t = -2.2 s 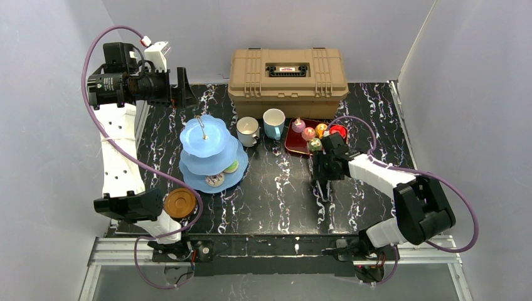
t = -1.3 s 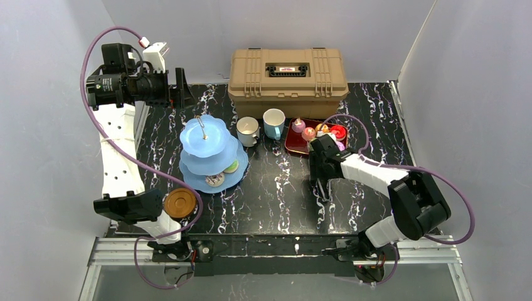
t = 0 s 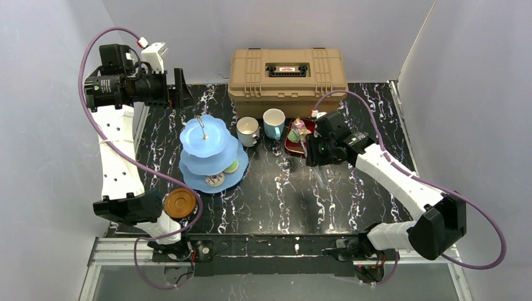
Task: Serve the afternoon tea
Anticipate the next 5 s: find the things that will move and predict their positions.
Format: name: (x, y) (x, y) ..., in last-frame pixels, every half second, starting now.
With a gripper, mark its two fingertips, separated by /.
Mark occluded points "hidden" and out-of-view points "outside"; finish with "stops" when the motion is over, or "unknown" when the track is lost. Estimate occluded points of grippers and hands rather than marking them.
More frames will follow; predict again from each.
serving tongs: (306, 147) (277, 162) (257, 170) (251, 171) (246, 173) (246, 173) (248, 164) (273, 158) (323, 150) (341, 150) (341, 152)
green cupcake: (294, 136) (255, 144) (235, 150) (228, 154) stops
robot's right gripper: (307, 163)/(316, 162) (275, 171)/(283, 167) (257, 176)/(265, 172) (250, 179)/(258, 174) (245, 182)/(253, 177) (243, 182)/(255, 174) (249, 168)/(260, 162) (273, 164)/(284, 160) (323, 153)/(335, 153) (337, 155)/(350, 156) (337, 161)/(353, 161)

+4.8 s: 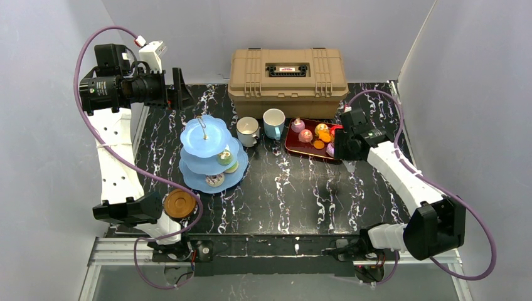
serving tongs: (342, 150) (341, 154) (338, 159) (337, 163) (326, 163) (305, 162) (285, 161) (256, 179) (240, 180) (231, 180) (225, 179)
purple frosted donut: (336, 149) (335, 149) (334, 148) (333, 148) (319, 148) (292, 148) (265, 149) (233, 165) (218, 166) (208, 166) (204, 166)
robot's right gripper: (338, 157)/(352, 158) (336, 162)/(353, 162) (334, 166)/(350, 166) (334, 167)/(347, 168) (331, 164)/(344, 164) (324, 161)/(336, 161) (283, 166)/(295, 162) (253, 186)/(264, 179) (239, 189)/(250, 181) (230, 188)/(240, 181) (224, 185)/(235, 178)

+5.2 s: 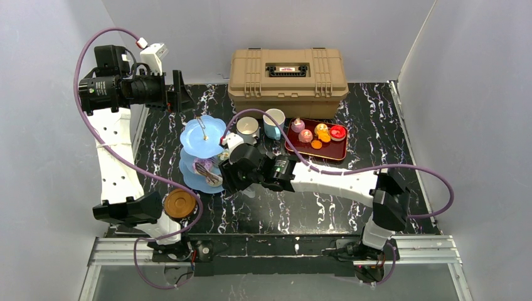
serving tongs: (224, 179) (224, 178) (224, 178) (224, 177) (229, 173) (246, 169) (279, 169) (310, 149) (317, 146) stops
robot's right gripper: (223, 185)/(234, 178) (225, 183)/(235, 175) (224, 184)/(235, 176) (224, 184)/(236, 175) (224, 182)/(237, 173) (243, 177)/(257, 168) (280, 172)/(293, 167) (306, 155)/(319, 154) (313, 149)/(327, 148) (312, 151)/(326, 150) (312, 153)/(323, 152)

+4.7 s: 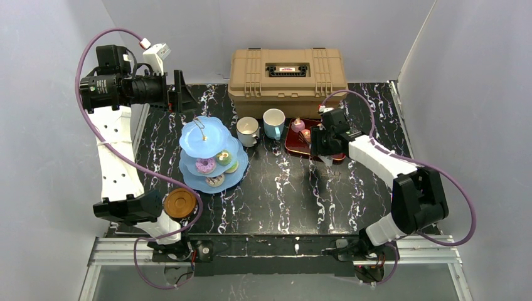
serving tongs: (316, 147) (315, 145) (315, 142) (309, 138) (279, 135) (291, 141) (308, 149) (308, 152) (308, 154) (308, 156) (308, 160)
coral pink cupcake: (305, 136) (304, 134) (305, 132) (305, 130) hidden hidden (296, 141) stops
robot's right gripper: (311, 152)/(324, 151) (311, 150)/(322, 149) (311, 148)/(322, 147) (312, 146)/(323, 145) (276, 141)/(285, 136) (300, 152)/(309, 149) (305, 153)/(315, 151) (307, 155)/(316, 153) (305, 156)/(314, 154) (305, 162)/(315, 160) (303, 164)/(314, 161)

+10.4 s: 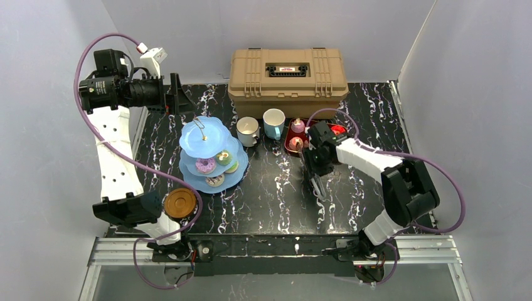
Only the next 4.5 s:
serving tongs: (310, 171) (301, 166) (280, 144) (261, 152) (256, 152) (257, 148) (259, 146) (261, 145) stops
robot's left gripper: (177, 105)/(196, 109) (190, 113)/(204, 127) (239, 146)/(232, 176) (263, 141)/(250, 156) (257, 136)/(252, 143) (255, 136)/(253, 141) (257, 134)/(255, 139) (256, 132)/(254, 138) (255, 131)/(254, 137) (255, 115)/(252, 138)
robot's right gripper: (308, 178)/(317, 176) (301, 180)/(309, 178) (281, 157)/(288, 155) (256, 167)/(262, 163) (251, 165)/(257, 161) (255, 158)/(263, 154) (258, 158)/(267, 154) (258, 154)/(271, 150) (261, 152)/(272, 150) (269, 149)/(276, 149)

